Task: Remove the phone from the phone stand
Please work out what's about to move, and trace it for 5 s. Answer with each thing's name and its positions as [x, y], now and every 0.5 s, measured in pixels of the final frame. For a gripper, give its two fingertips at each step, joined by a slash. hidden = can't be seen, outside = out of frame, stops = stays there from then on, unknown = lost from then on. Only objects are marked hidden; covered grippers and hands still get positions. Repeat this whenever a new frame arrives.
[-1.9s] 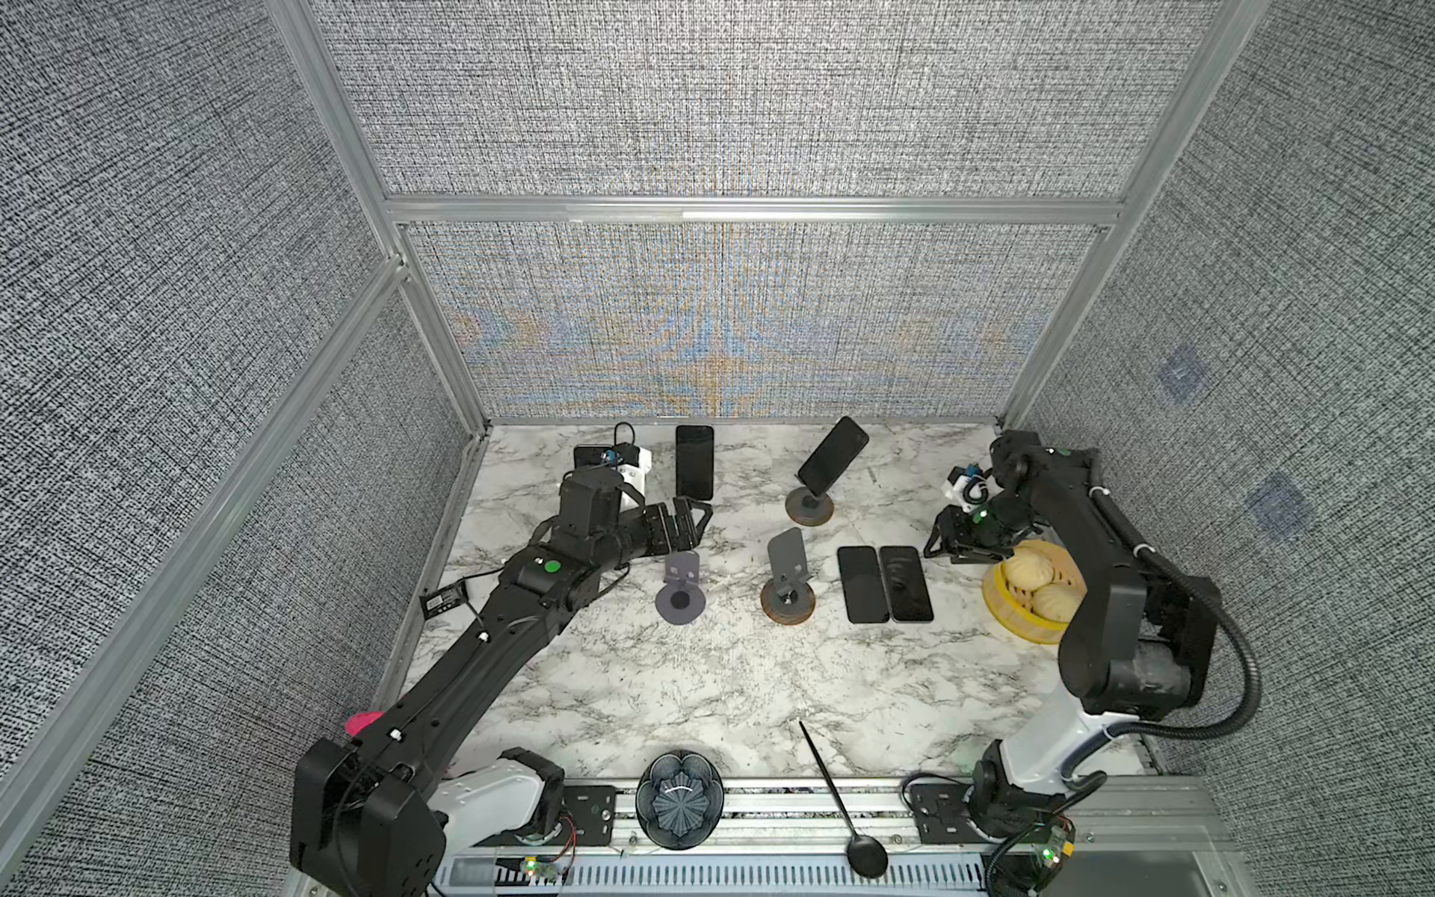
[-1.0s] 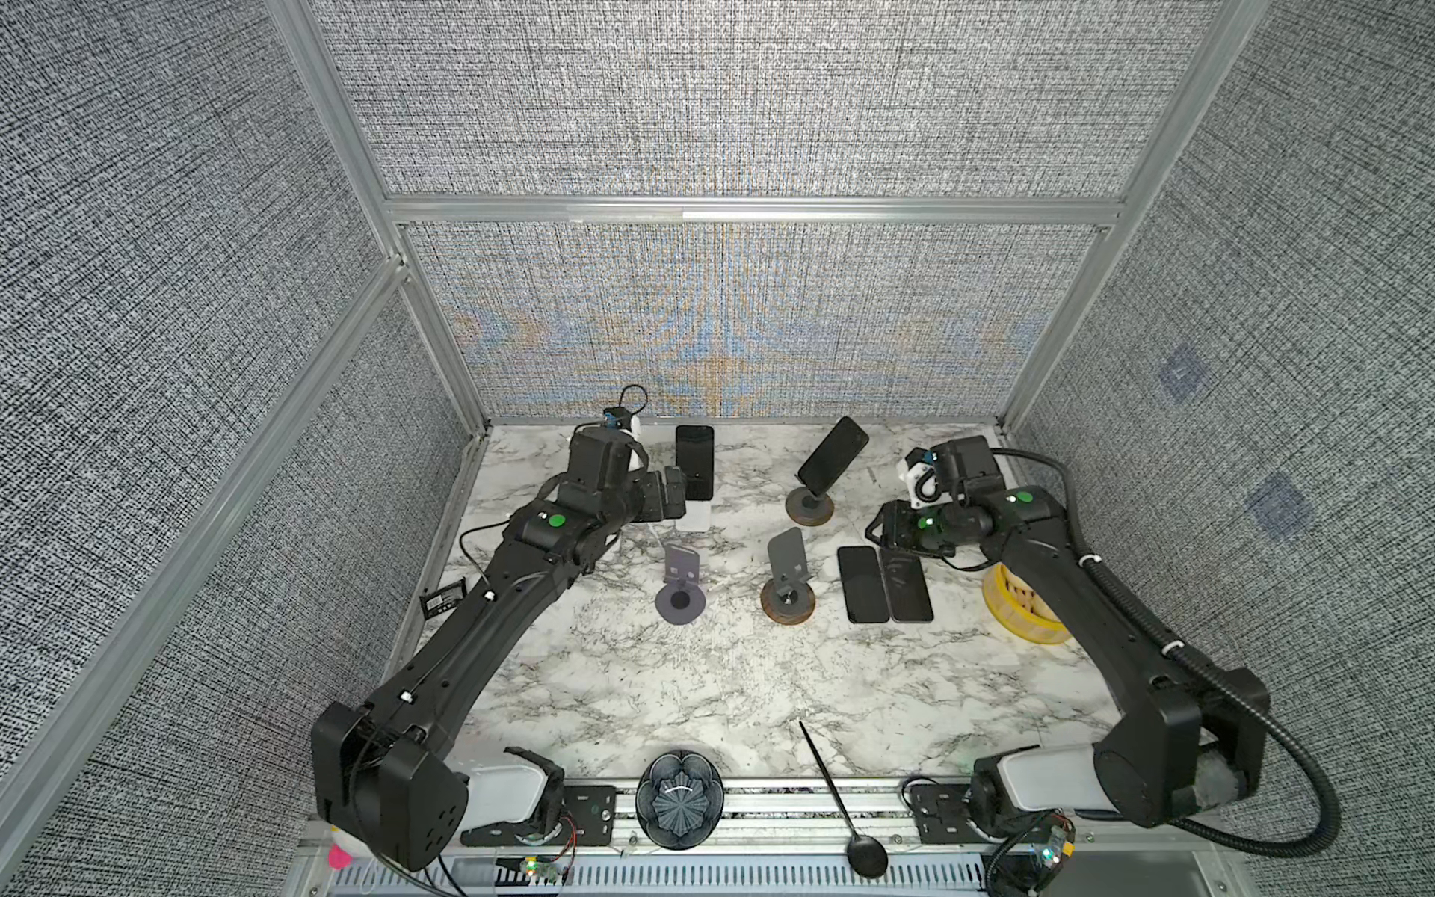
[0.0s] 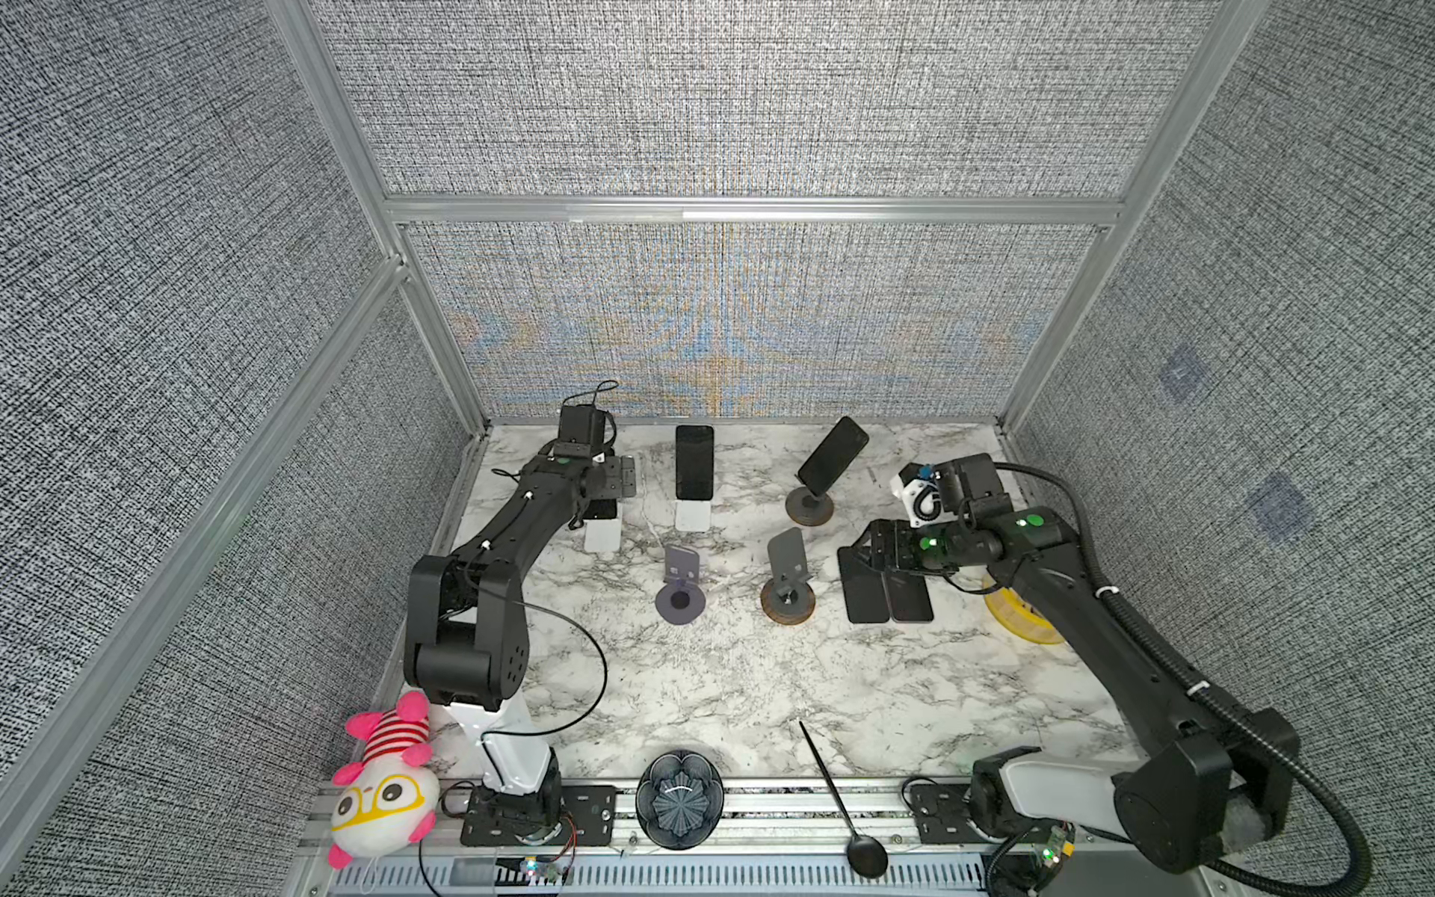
black phone: [599, 482] [599, 482] [599, 482] [596, 478] [592, 475] [582, 539] [585, 603] [583, 620] [567, 614] stops
robot's left gripper: [569, 478]/[622, 476] [575, 476]/[623, 473] [579, 476]/[618, 474] [576, 471]/[615, 469] [568, 468]/[609, 465] [559, 526]/[603, 519] [561, 597]/[605, 588] [566, 612]/[608, 608] [550, 608]/[591, 606] stops
robot's right gripper: [853, 551]/[896, 556] [857, 551]/[901, 555] [856, 551]/[900, 556] [856, 550]/[900, 554] [858, 550]/[901, 554] [860, 552]/[903, 555] [862, 562]/[904, 563] [861, 563]/[903, 563] [869, 563]/[912, 561] [879, 568]/[923, 565] [882, 567]/[927, 564]

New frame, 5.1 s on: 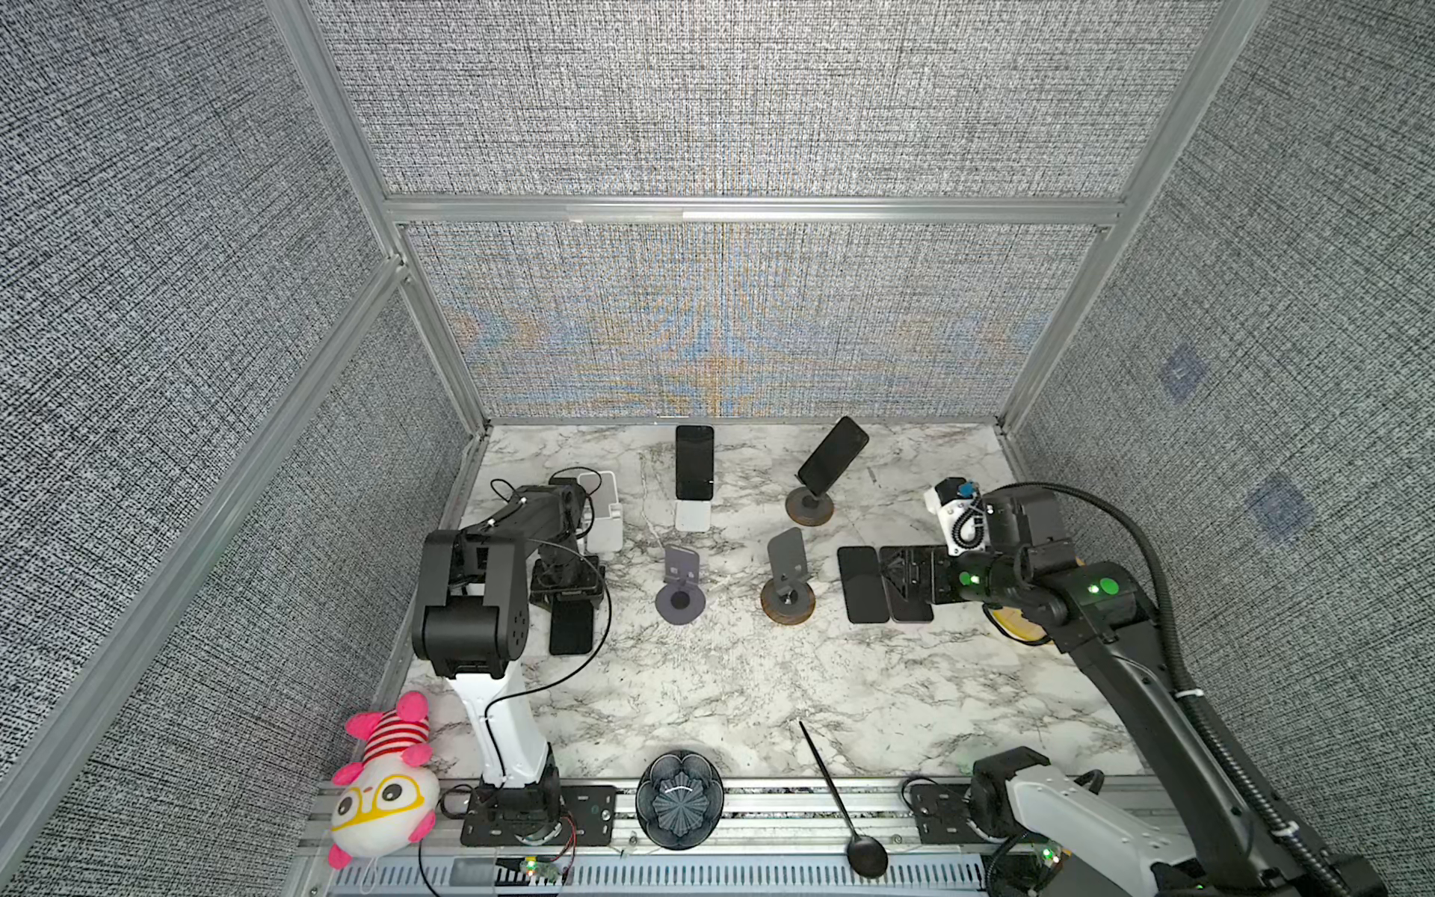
robot's left gripper: [556, 611]/[597, 608] [553, 598]/[606, 594] [549, 554]/[605, 548] [602, 509]/[658, 506] [669, 478]/[722, 479] [673, 462]/[722, 462] [672, 454]/[718, 454] [674, 458]/[714, 458] [675, 457]/[712, 457] [669, 452]/[707, 452] [650, 437]/[693, 438]
robot's right gripper: [882, 567]/[927, 564] [885, 566]/[930, 564] [892, 562]/[940, 560] [901, 567]/[959, 568] stops

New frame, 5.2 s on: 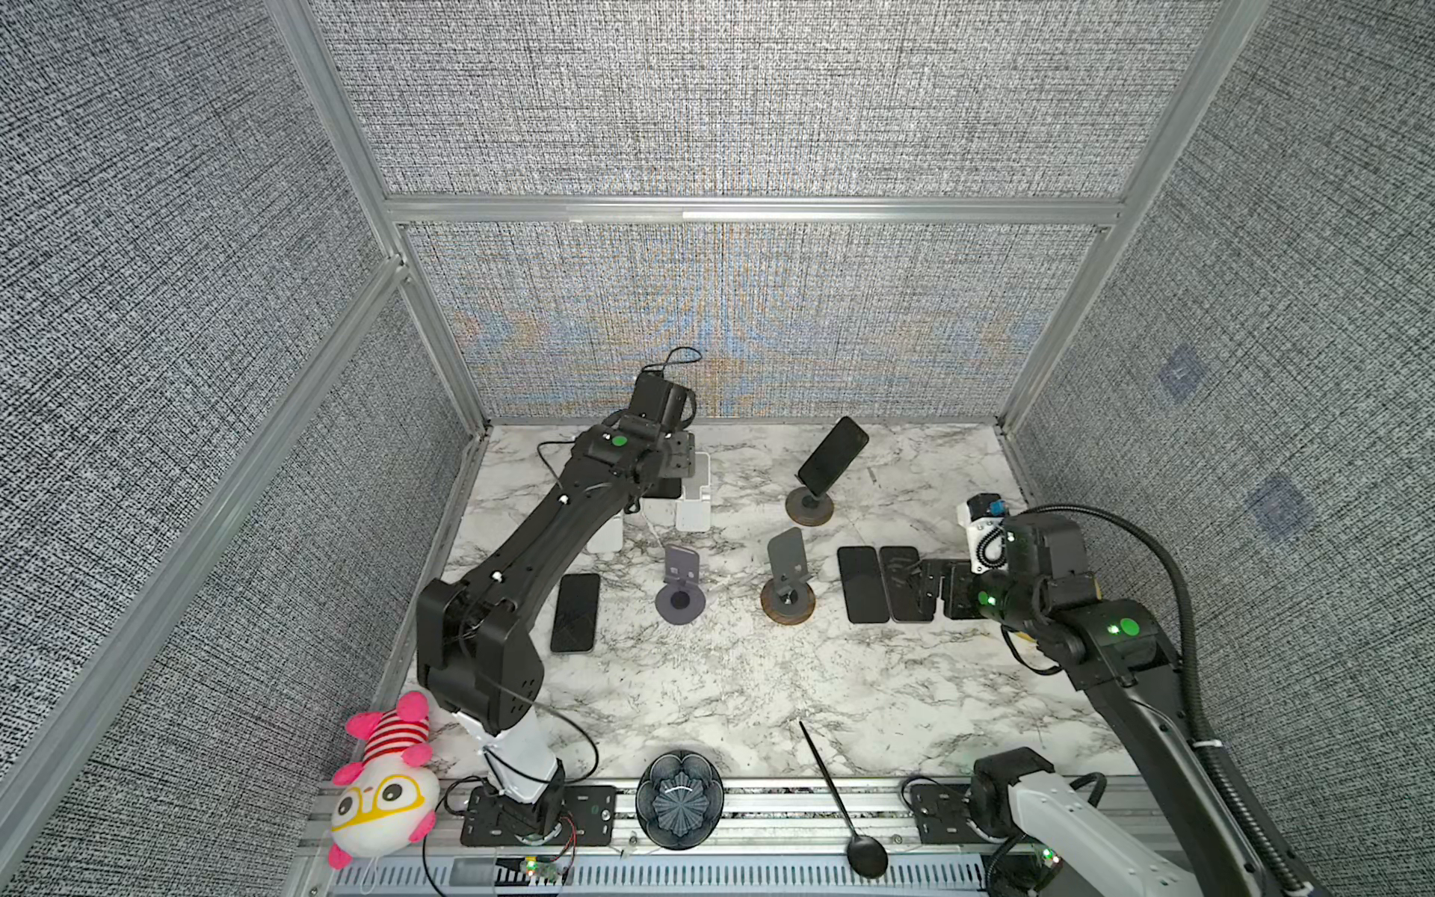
black phone: [664, 460] [625, 526] [612, 579] [617, 597] stops
robot's left gripper: [637, 449]/[680, 450] [592, 519]/[638, 519] [586, 579]/[630, 575] [594, 592]/[636, 588] [602, 595]/[642, 593] [603, 601]/[643, 599] [600, 602]/[646, 601] [600, 598]/[645, 597] [594, 583]/[639, 579] [585, 580]/[632, 573] [610, 602]/[652, 590]
robot's right gripper: [907, 573]/[966, 573] [901, 568]/[960, 567] [899, 557]/[956, 555] [900, 559]/[958, 557] [902, 559]/[959, 558] [902, 559]/[960, 558] [904, 558]/[962, 557] [903, 558]/[961, 558] [901, 552]/[957, 556] [859, 517]/[903, 528] [829, 498]/[862, 511]

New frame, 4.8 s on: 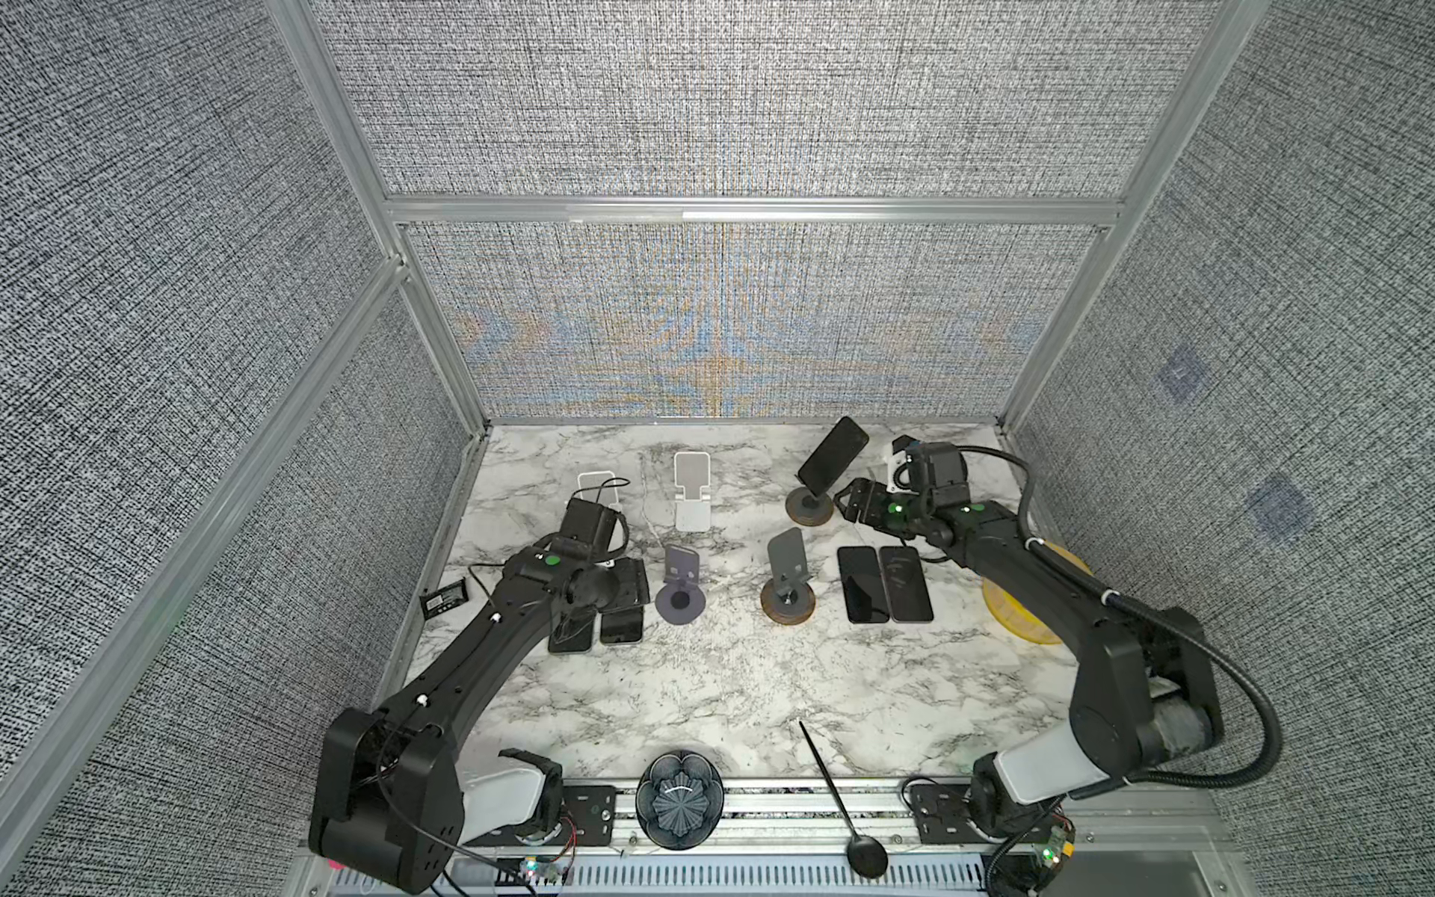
robot's left gripper: [603, 597]/[646, 587] [615, 594]/[656, 582] [610, 588]/[653, 578] [610, 583]/[652, 574] [608, 584]/[651, 575] [629, 557]/[670, 549] [724, 454]/[771, 471] [778, 440]/[814, 465] [792, 445]/[827, 468] [799, 447]/[835, 469] [807, 453]/[842, 476]
robot's right gripper: [836, 498]/[871, 511] [827, 489]/[854, 502] [819, 483]/[832, 490] [825, 479]/[838, 487] [835, 474]/[849, 481] [850, 479]/[879, 492] [880, 500]/[904, 520] [855, 505]/[861, 513] [837, 487]/[839, 492] [821, 484]/[823, 487] [816, 485]/[818, 489]

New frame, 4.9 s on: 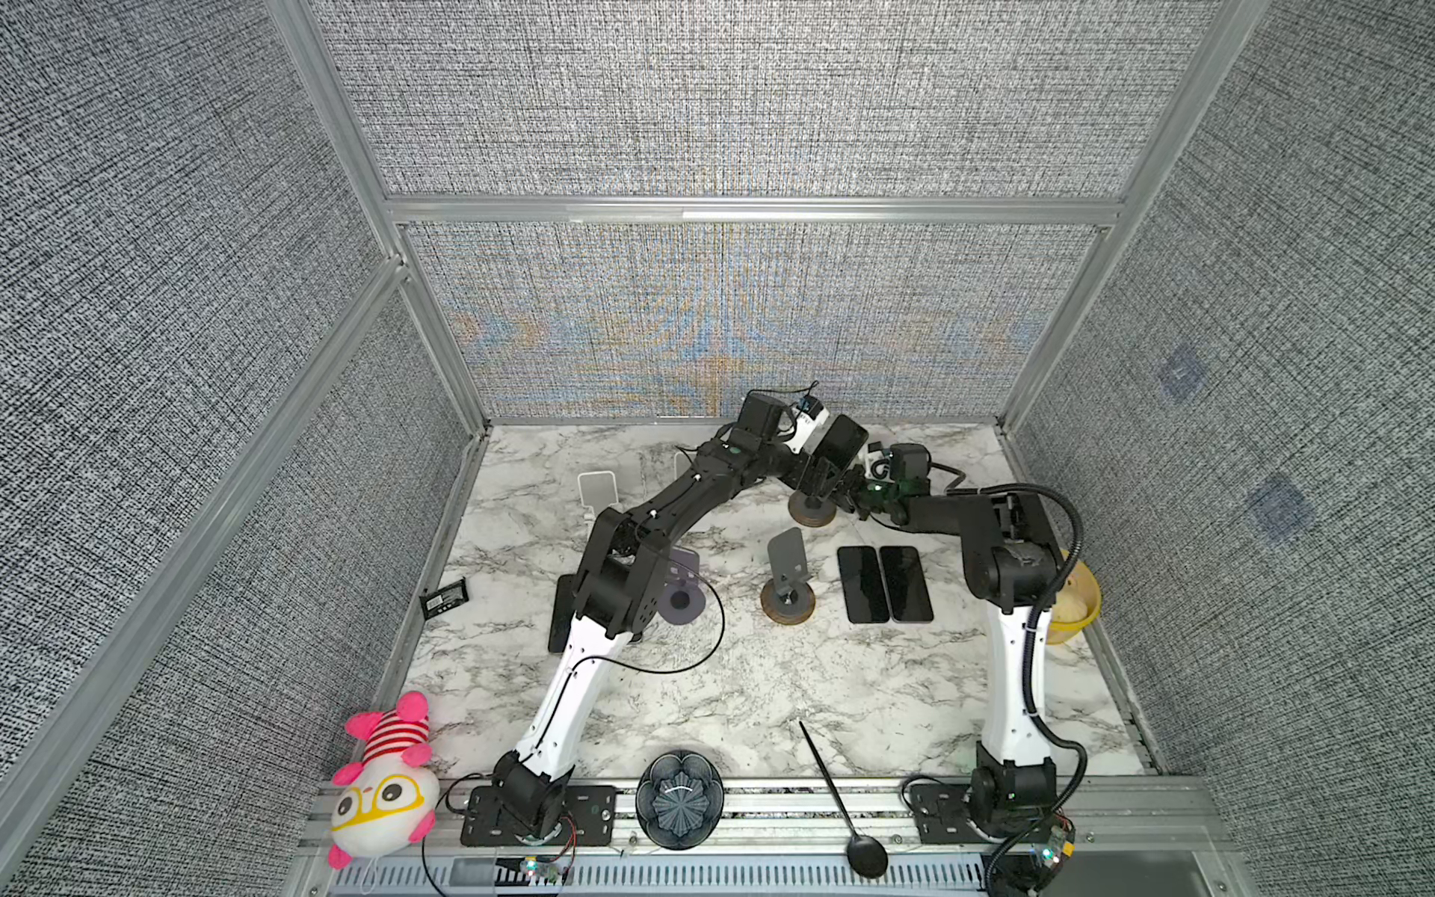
black phone: [834, 453] [834, 453] [834, 453] [832, 453] [830, 453] [833, 446] [825, 424] [783, 425] [679, 484] [573, 546] [528, 578]
robot's left gripper: [805, 451]/[840, 474] [811, 457]/[846, 480] [809, 463]/[844, 487] [810, 460]/[842, 481] [814, 460]/[840, 477] [813, 451]/[841, 469] [806, 430]/[838, 448] [759, 433]/[796, 452] [642, 508]/[688, 520] [533, 572]/[582, 568] [504, 595]/[549, 592]
robot's right gripper: [816, 485]/[818, 488] [816, 487]/[818, 490] [815, 488]/[818, 491] [815, 488]/[817, 491] [815, 488]/[817, 491] [813, 489]/[815, 492] [813, 491]/[815, 494] [830, 478]/[836, 488] [862, 494]/[873, 503] [856, 516]/[868, 521] [867, 525]/[879, 530]

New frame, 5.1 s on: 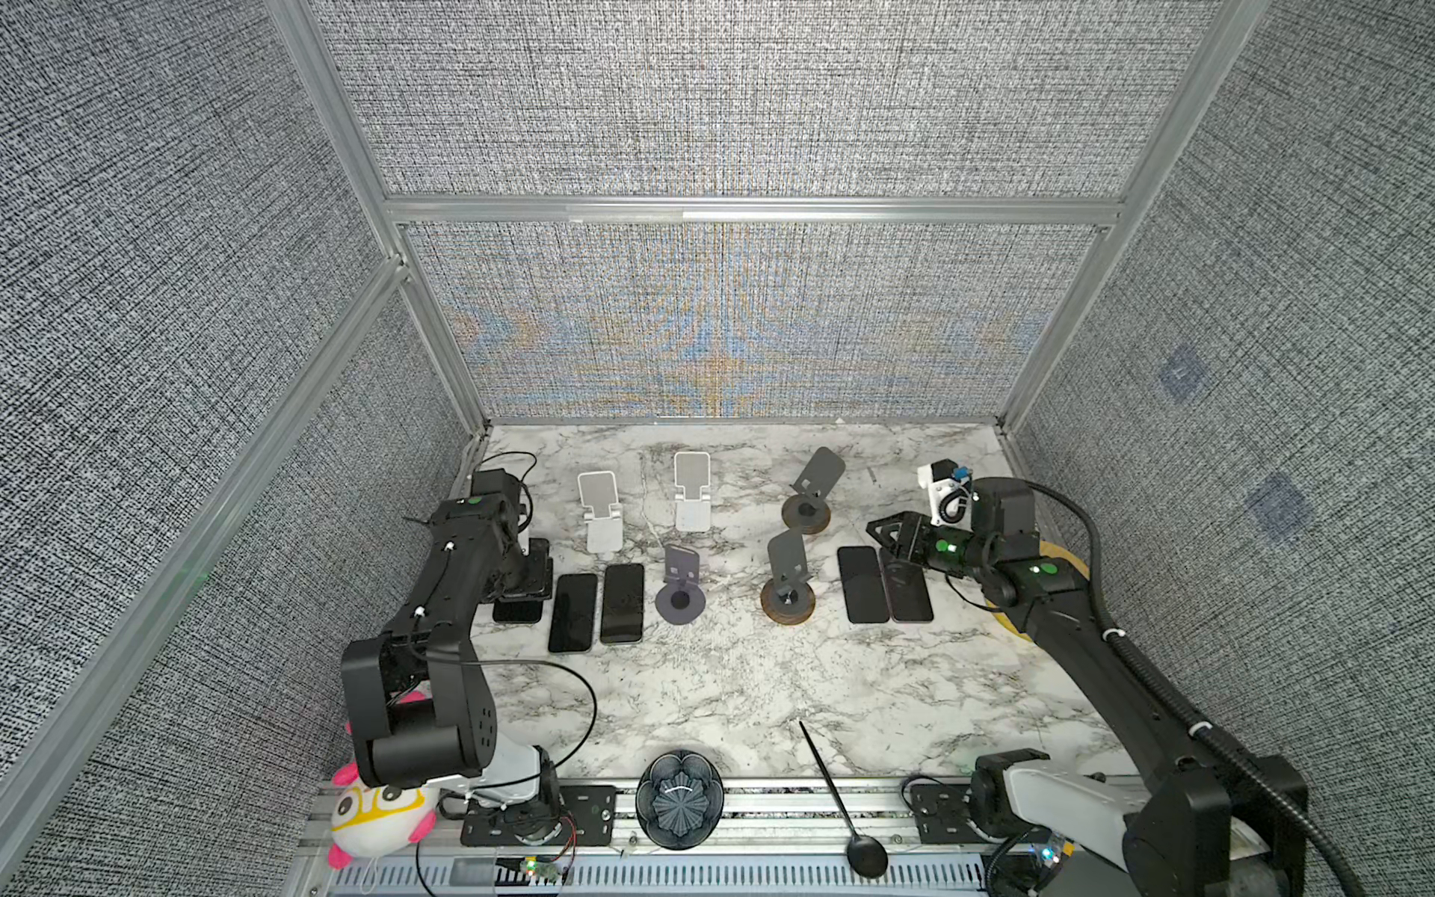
robot's left gripper: [500, 599]/[544, 596] [501, 610]/[542, 609] [503, 617]/[543, 615] [503, 617]/[543, 614] [489, 607]/[544, 604] [485, 537]/[545, 527] [507, 549]/[562, 539] [513, 546]/[567, 537] [520, 538]/[574, 532] stops
robot's right gripper: [867, 526]/[880, 530] [868, 529]/[880, 533] [872, 527]/[884, 531] [875, 525]/[887, 529] [882, 528]/[897, 533] [908, 531]/[960, 544] [920, 559]/[977, 567] [921, 552]/[978, 560] [911, 552]/[966, 556] [911, 540]/[966, 544] [911, 540]/[966, 544]

